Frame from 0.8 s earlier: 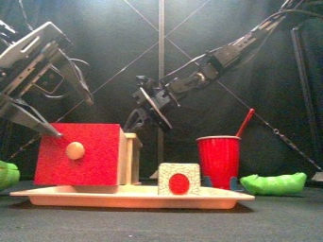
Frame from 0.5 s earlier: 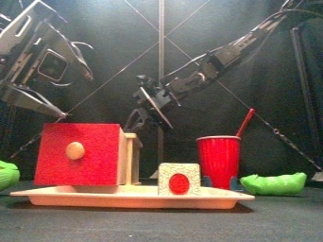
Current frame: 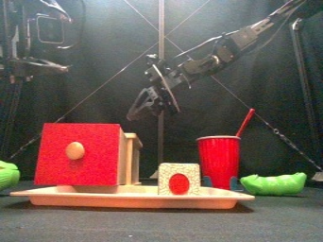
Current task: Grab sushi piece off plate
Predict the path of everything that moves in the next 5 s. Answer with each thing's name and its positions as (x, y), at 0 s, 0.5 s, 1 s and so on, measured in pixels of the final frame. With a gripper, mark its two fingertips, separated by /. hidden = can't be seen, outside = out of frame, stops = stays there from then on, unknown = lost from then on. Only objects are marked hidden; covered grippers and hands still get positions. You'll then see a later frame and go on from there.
left gripper: (70, 21)/(68, 69) (79, 10)/(90, 49) (84, 25)/(97, 54) (83, 42)/(93, 67) (81, 46)/(91, 70) (80, 48)/(90, 72) (79, 49)/(90, 74) (79, 50)/(89, 75) stops
right gripper: (128, 118)/(130, 119) (145, 97)/(148, 99) (168, 89)/(170, 91) (179, 100)/(180, 114) (178, 122)/(180, 139) (176, 145)/(178, 156) (176, 160)/(178, 167) (176, 160)/(178, 169) (176, 162)/(178, 172) (178, 171)/(180, 178) (177, 178)/(179, 183)

